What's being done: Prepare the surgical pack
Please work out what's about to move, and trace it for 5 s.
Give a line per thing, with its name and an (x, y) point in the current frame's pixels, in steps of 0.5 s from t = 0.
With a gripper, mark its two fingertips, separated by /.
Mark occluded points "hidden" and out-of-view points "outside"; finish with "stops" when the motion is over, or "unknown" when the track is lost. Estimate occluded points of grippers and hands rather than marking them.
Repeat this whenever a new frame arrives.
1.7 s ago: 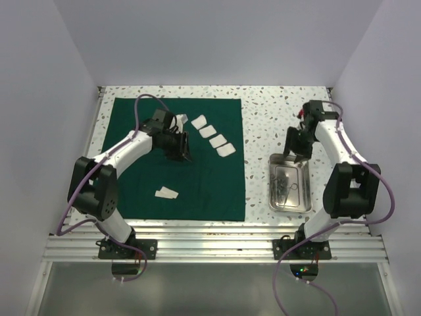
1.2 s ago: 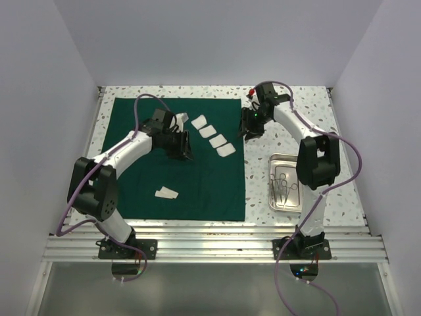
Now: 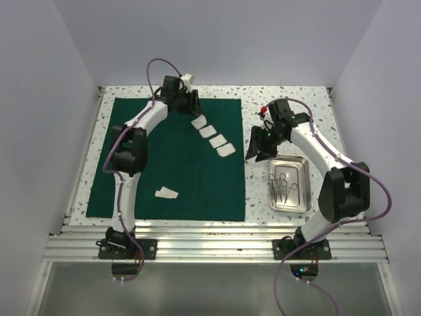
robot's left gripper: (194, 111)/(202, 112) (193, 115)/(198, 117) (195, 114)/(201, 117) (199, 117)/(204, 121) (196, 113)/(202, 116) (196, 112)/(202, 116) (196, 110)/(203, 114) (194, 118)/(201, 120) (196, 121)/(202, 123) (197, 121)/(201, 123) (197, 122)/(198, 122)
robot's right gripper: (247, 158)/(256, 160) (250, 166)/(260, 168) (251, 170)/(260, 172) (251, 170)/(260, 171) (252, 169)/(261, 171) (251, 170)/(260, 171) (250, 171)/(259, 173) stops

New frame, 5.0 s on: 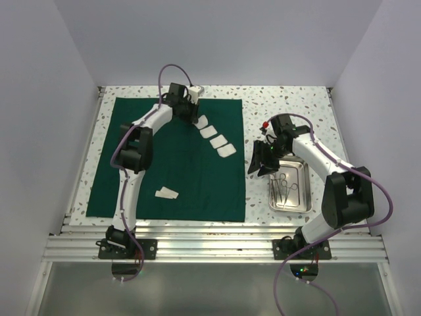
white gauze pad: (201, 122) (200, 122) (201, 119) (208, 124) (212, 129) (210, 131) stops
robot's left gripper: (197, 122)/(198, 122) (197, 122)/(197, 122) (198, 113)/(198, 113) (209, 129)/(209, 129) (210, 127)/(210, 127) (207, 129)/(207, 129) (209, 128)/(209, 128) (206, 128)/(206, 128) (205, 130)/(205, 130) (202, 128)/(206, 129) (200, 127)/(206, 130)

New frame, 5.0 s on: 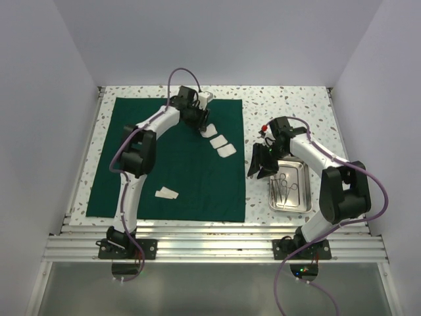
white gauze pad: (209, 130) (209, 130) (209, 130) (209, 126) (216, 131) (225, 141) (226, 143) (247, 148) (267, 162) (282, 173) (284, 174)
white gauze pad: (208, 132) (208, 132) (208, 132) (209, 127) (216, 132) (225, 142) (226, 144) (247, 150) (267, 163) (282, 173) (284, 175)
robot's left gripper: (200, 127)/(206, 130) (203, 130)/(209, 133) (205, 131)/(205, 131) (207, 126)/(207, 126) (212, 131)/(212, 131) (221, 141)/(221, 141) (222, 142)/(222, 142) (211, 135)/(217, 137) (209, 140)/(215, 143) (207, 137)/(214, 139) (209, 133)/(217, 136)
robot's right gripper: (248, 175)/(257, 177) (248, 175)/(257, 177) (248, 175)/(257, 177) (245, 167)/(254, 169) (227, 145)/(238, 155) (225, 136)/(232, 148) (229, 144)/(229, 144) (261, 149)/(261, 149) (285, 166)/(285, 167) (289, 173)/(290, 174) (283, 156)/(297, 166)

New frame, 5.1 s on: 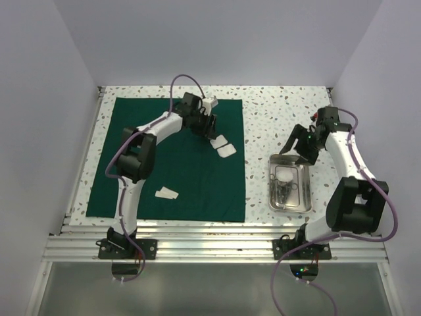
white gauze pad: (218, 141) (218, 141) (219, 141) (222, 138) (226, 145) (227, 150) stops
robot's left gripper: (208, 135)/(216, 138) (212, 139)/(218, 141) (216, 141)/(216, 141) (218, 138)/(218, 138) (224, 145)/(224, 145) (224, 150)/(224, 150) (219, 147)/(223, 148) (218, 144)/(226, 146) (219, 148)/(227, 151) (223, 151)/(226, 152) (226, 151)/(226, 151)
robot's right gripper: (281, 153)/(295, 163) (276, 156)/(290, 165) (274, 156)/(288, 165) (272, 155)/(286, 164) (272, 156)/(286, 165) (272, 156)/(286, 165) (271, 157)/(285, 165) (270, 157)/(284, 166) (270, 157)/(284, 166) (269, 157)/(283, 166) (256, 156)/(269, 165)

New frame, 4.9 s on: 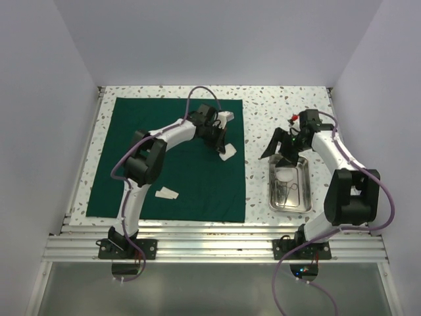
white gauze pad: (228, 151) (230, 138) (228, 148) (227, 153) (240, 156) (274, 169) (282, 173) (281, 171) (284, 172) stops
white gauze pad: (228, 152) (230, 139) (228, 149) (227, 154) (240, 157) (274, 170) (282, 173) (281, 172) (284, 173) stops
robot's left gripper: (225, 152)/(225, 152) (228, 139)/(228, 139) (225, 151)/(225, 151) (224, 155)/(224, 155) (213, 151)/(221, 154) (184, 164)/(193, 168) (183, 166)/(191, 170) (183, 166)/(191, 170) (182, 165)/(191, 169) (175, 164)/(187, 167) (161, 183)/(175, 181)
robot's right gripper: (262, 157)/(275, 165) (238, 147)/(250, 156) (228, 147)/(237, 153) (227, 153)/(229, 155) (236, 155)/(236, 155) (284, 166)/(284, 166) (282, 169)/(282, 169) (282, 171)/(282, 171) (289, 170)/(289, 171) (285, 161)/(301, 167) (250, 152)/(267, 154)

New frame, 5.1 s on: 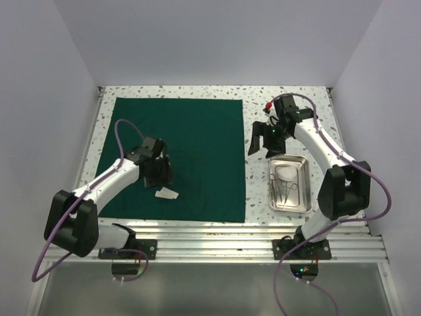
narrow white packet: (169, 193) (169, 193) (169, 193) (169, 193) (174, 189) (182, 181) (197, 174) (208, 179) (215, 179) (277, 179) (280, 188)
robot's left gripper: (159, 186)/(172, 183) (160, 189)/(166, 187) (161, 189)/(165, 188) (160, 191)/(165, 190) (162, 190)/(163, 190) (170, 178)/(170, 178) (193, 166)/(193, 166) (202, 171)/(202, 171) (193, 167)/(200, 168) (166, 183)/(179, 183) (159, 183)/(177, 183)
robot's right gripper: (249, 154)/(265, 157) (240, 158)/(256, 160) (239, 157)/(255, 159) (239, 158)/(255, 160) (239, 158)/(254, 160) (231, 162)/(246, 163) (206, 172)/(212, 173) (204, 179)/(209, 180) (210, 183)/(210, 183) (279, 178)/(279, 178) (281, 183)/(296, 187)

